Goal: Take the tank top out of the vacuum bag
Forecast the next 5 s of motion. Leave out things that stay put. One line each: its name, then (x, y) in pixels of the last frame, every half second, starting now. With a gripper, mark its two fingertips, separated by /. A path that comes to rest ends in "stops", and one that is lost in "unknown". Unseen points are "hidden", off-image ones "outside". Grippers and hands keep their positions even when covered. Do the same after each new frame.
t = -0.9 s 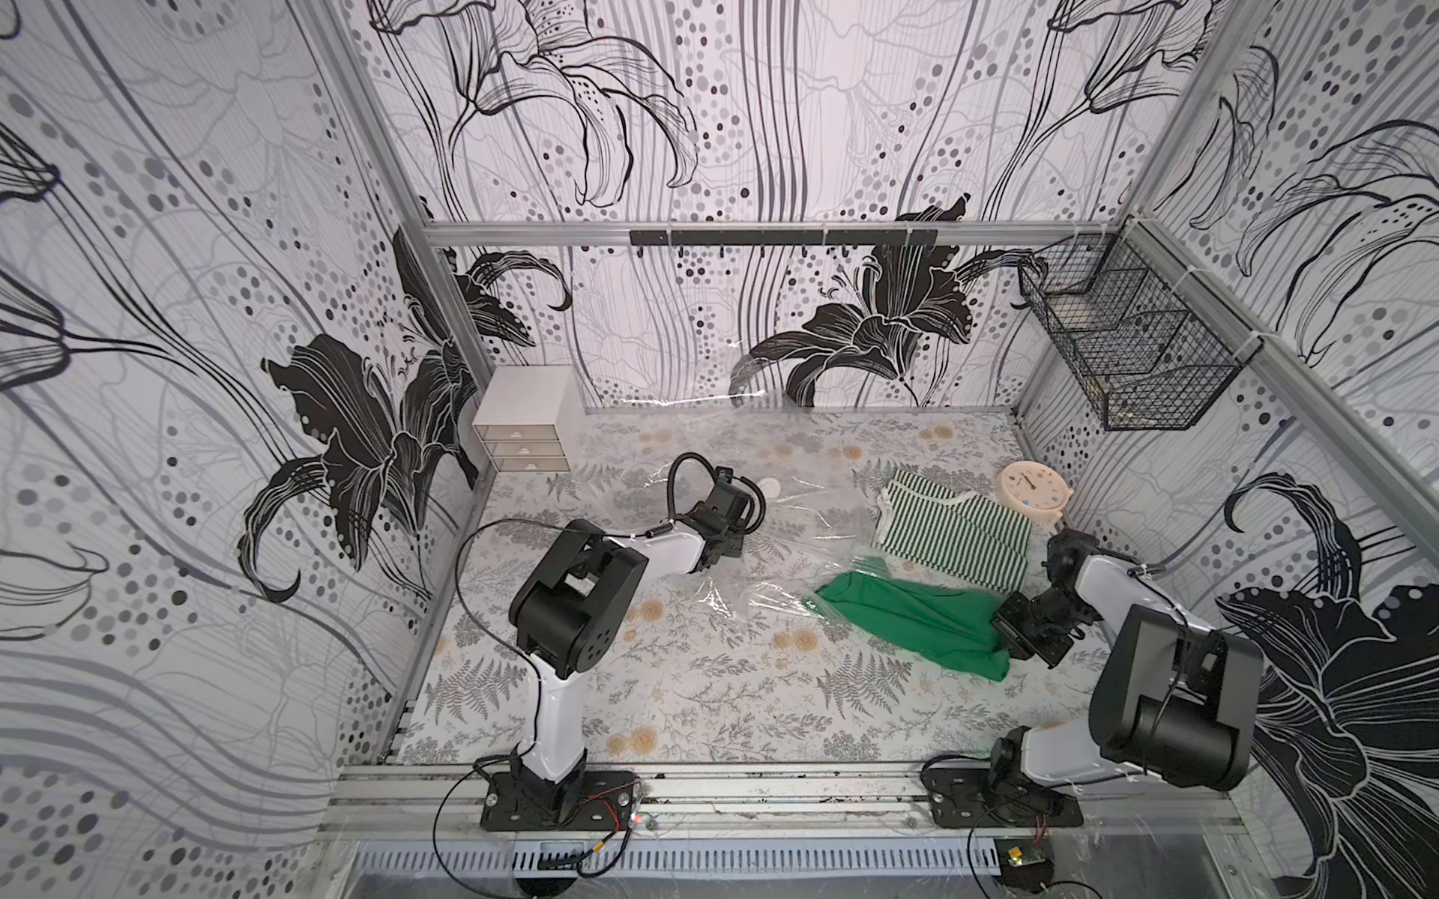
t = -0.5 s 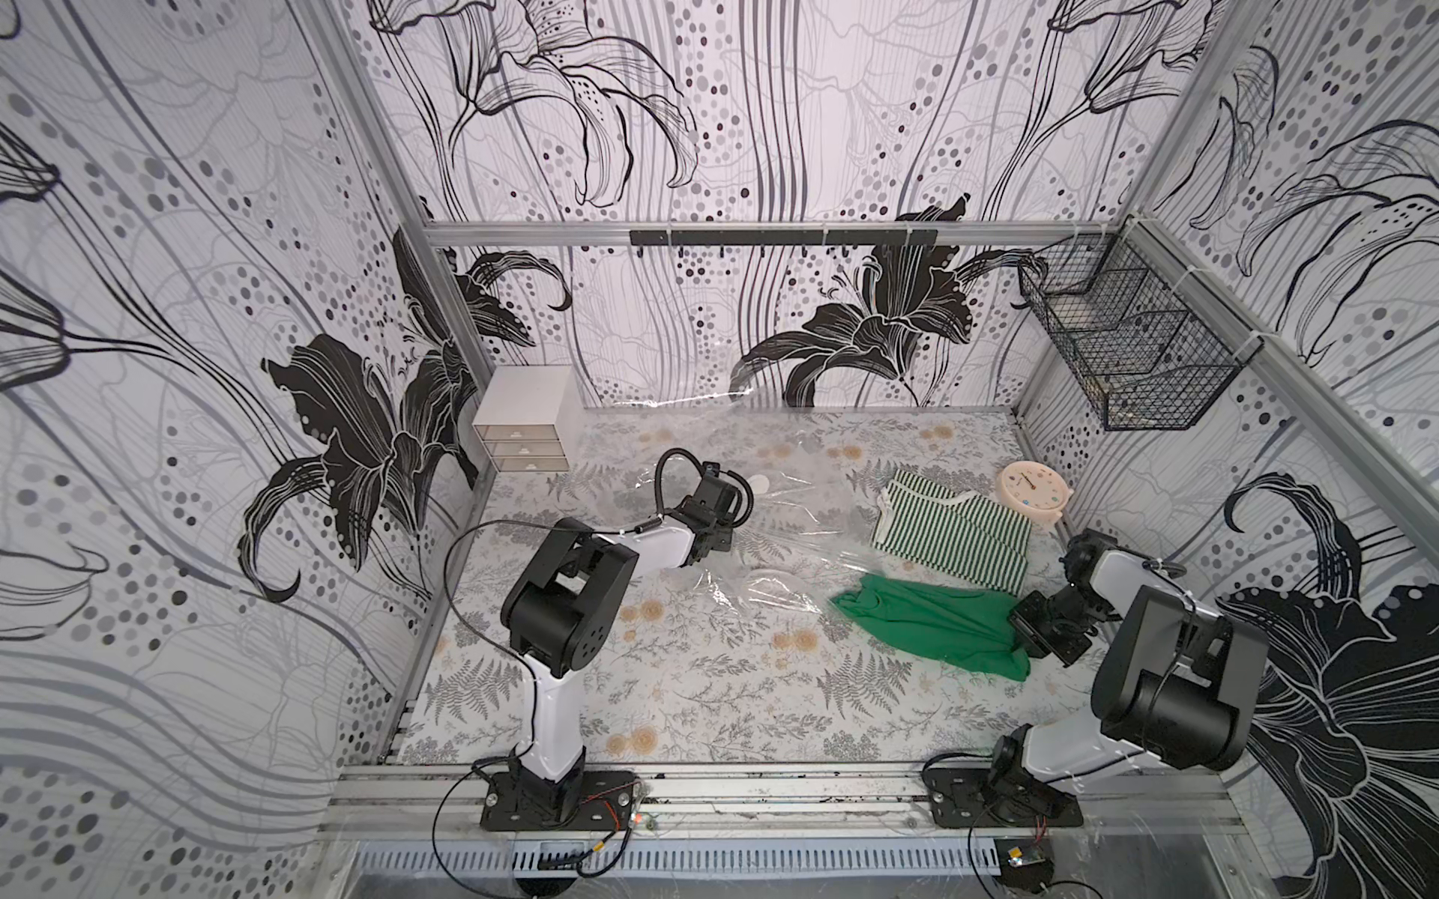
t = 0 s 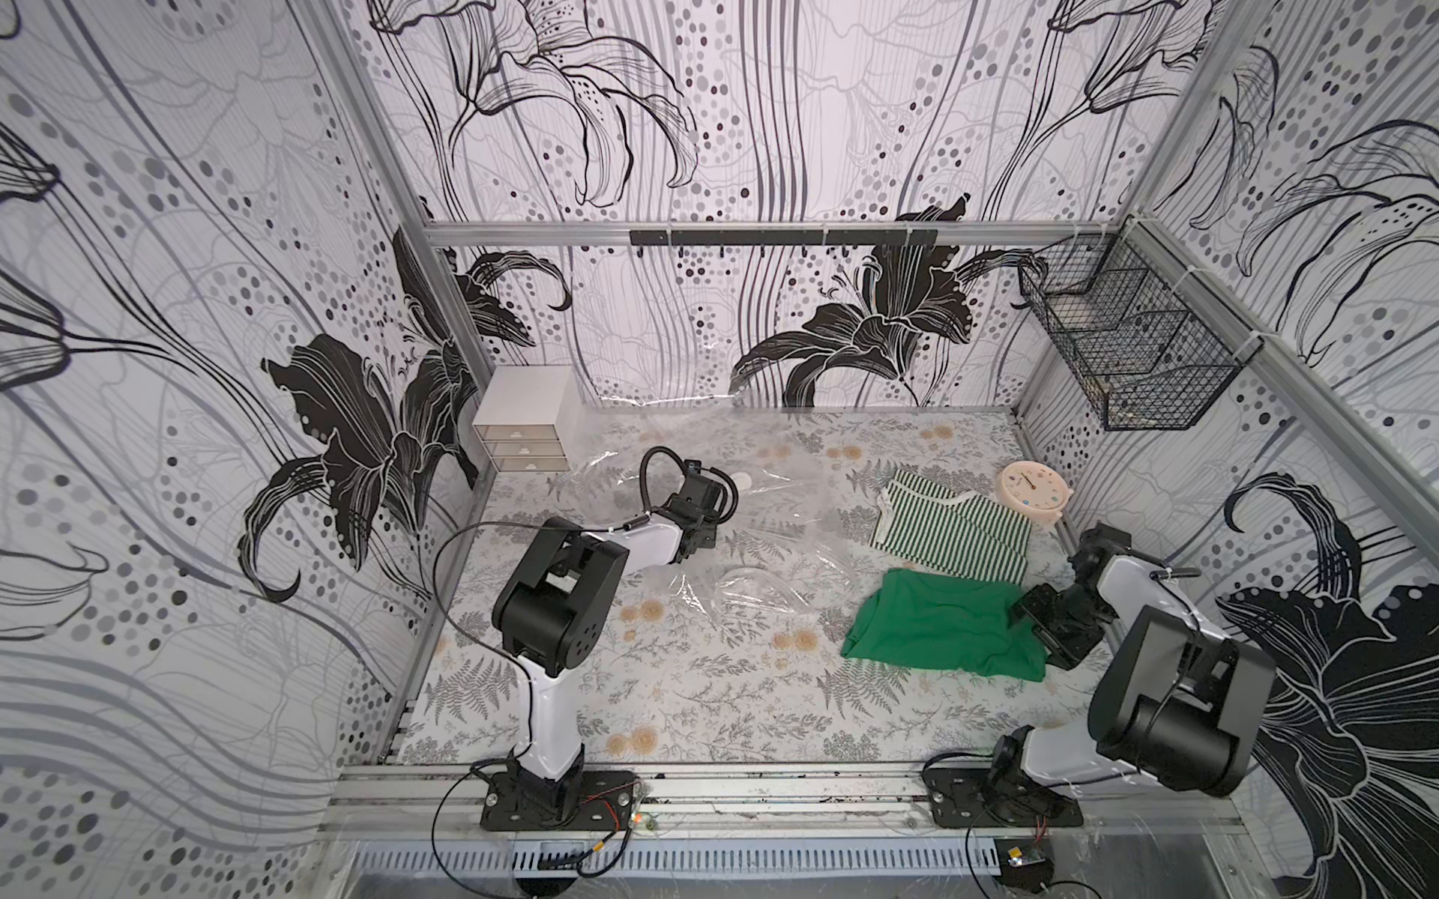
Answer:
clear plastic vacuum bag: (715, 512) (724, 515) (728, 517) (749, 533) (769, 560) stops
robot's left gripper: (689, 523)/(689, 523) (702, 526)/(703, 526) (705, 520)/(706, 520) (727, 512)/(755, 516) (729, 493)/(778, 498) (711, 533)/(734, 530) (686, 526)/(731, 521) (573, 517)/(632, 508) (536, 558)/(591, 545) (548, 532)/(601, 523) (555, 525)/(607, 520)
robot's right gripper: (1011, 627)/(1043, 660) (981, 595)/(1020, 633) (924, 628)/(957, 656) (929, 586)/(968, 616) (928, 561)/(966, 590) (929, 562)/(967, 590) (952, 543)/(1005, 569) (960, 530)/(1017, 546) (950, 534)/(1005, 547) (932, 534)/(985, 537) (917, 539)/(967, 536)

